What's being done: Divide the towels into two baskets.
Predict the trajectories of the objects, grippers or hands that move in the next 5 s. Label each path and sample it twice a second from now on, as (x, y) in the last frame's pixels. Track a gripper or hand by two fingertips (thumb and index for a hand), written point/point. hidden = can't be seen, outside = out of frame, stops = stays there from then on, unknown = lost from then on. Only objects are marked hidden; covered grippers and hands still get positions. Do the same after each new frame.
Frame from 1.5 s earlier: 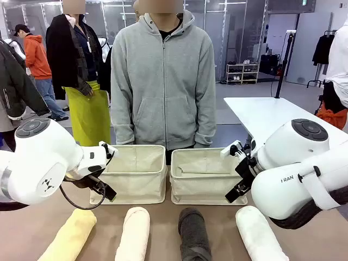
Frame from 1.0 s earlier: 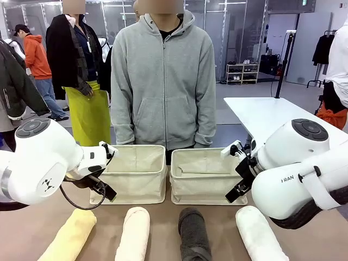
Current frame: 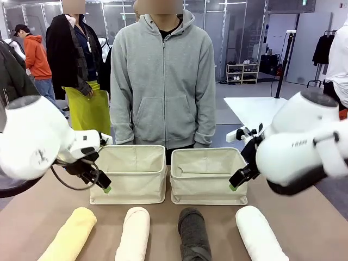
hand on the left: outside outside outside outside outside (144, 134)/(144, 140) (142, 133)/(139, 144) (140, 138)/(135, 150) (136, 137)/(132, 149) (133, 137)/(129, 150) (130, 138)/(127, 151)
robot's left gripper: (108, 191)/(91, 182) (88, 173)/(77, 180) (18, 161)/(21, 182) outside outside outside outside outside outside (14, 172)/(6, 191) (50, 193)/(33, 205)
robot's right gripper: (251, 178)/(232, 188) (266, 178)/(250, 170) (329, 176)/(327, 153) outside stops

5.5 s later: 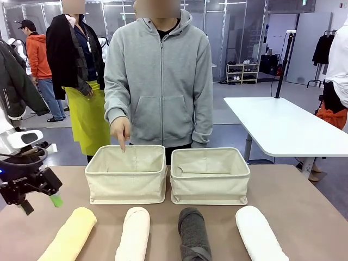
yellow rolled towel: (67, 239) (67, 239) (67, 239) (67, 239) (66, 239) (57, 232) (41, 210) (42, 212) (81, 157) (118, 134) (129, 148)
robot's left gripper: (57, 206)/(32, 213) (76, 216)/(48, 222) (84, 230)/(56, 234) (85, 240)/(61, 243) (84, 242)/(65, 244) (75, 226)/(60, 226) (63, 206)/(49, 205) (64, 210)/(51, 208) (90, 168)/(85, 158) (124, 142)/(126, 132) (134, 156)/(135, 148)

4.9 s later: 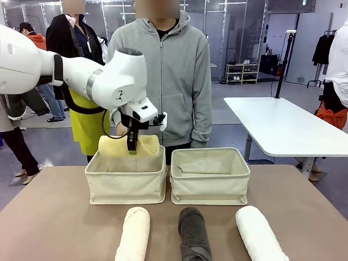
yellow rolled towel: (129, 146) (130, 157) (133, 173) (134, 176) stops
robot's left gripper: (134, 152)/(135, 144) (135, 165)/(136, 156) (134, 166)/(135, 153) (134, 166)/(135, 150) (135, 167)/(135, 152) (135, 167)/(136, 151) (129, 159)/(127, 146) (105, 162)/(101, 156) (47, 182)/(48, 185) (5, 198)/(8, 209) outside

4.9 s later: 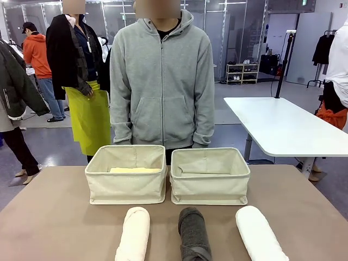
hand on the left: outside (139, 150)/(135, 158) (140, 137)/(137, 144) (141, 134)/(137, 144) (140, 137)/(135, 150) (135, 135)/(130, 149) (128, 136)/(123, 149) stops
robot's left gripper: outside outside outside outside (2, 195)/outside (54, 173)/(37, 192) (105, 179)/(84, 194) (141, 205)/(118, 216) (153, 231)/(127, 238) (152, 235)/(125, 239) (151, 235)/(125, 239)

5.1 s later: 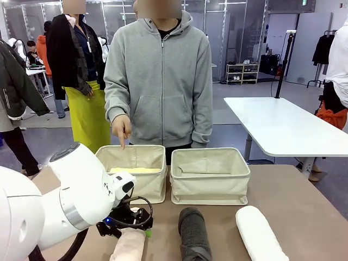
pale pink rolled towel: (131, 240) (128, 240) (129, 241) (130, 241) (129, 241) (123, 233) (109, 214) (102, 212) (102, 194) (106, 165) (119, 156)
hand on the left: (128, 136)/(123, 150) (127, 135)/(123, 149) (128, 136)/(123, 150) (128, 136)/(123, 150) (126, 136)/(121, 150) (124, 135)/(119, 149) (122, 134)/(117, 147) (121, 134)/(116, 147) (123, 134)/(119, 147) stops
robot's left gripper: (151, 235)/(125, 239) (142, 232)/(116, 230) (142, 237)/(116, 234) (142, 243)/(122, 241) (138, 243)/(131, 243) (137, 235)/(127, 233) (123, 212)/(116, 207) (114, 213)/(110, 205) (114, 205)/(111, 197) (109, 168)/(113, 162) (124, 160)/(128, 155)

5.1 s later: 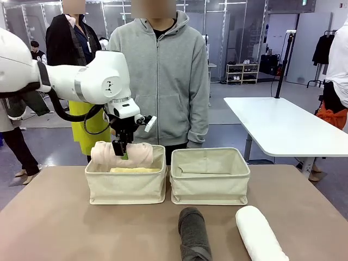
pale pink rolled towel: (122, 155) (125, 162) hidden hidden hidden hidden hidden hidden hidden hidden hidden
hand on the left: (123, 134)/(120, 147) outside outside outside outside outside outside outside outside outside (131, 132)/(129, 139)
robot's left gripper: (126, 160)/(129, 155) (128, 169)/(133, 162) (127, 171)/(133, 161) (126, 168)/(133, 156) (126, 169)/(133, 158) (127, 168)/(134, 157) (106, 143)/(110, 135) (42, 143)/(46, 148) outside outside outside

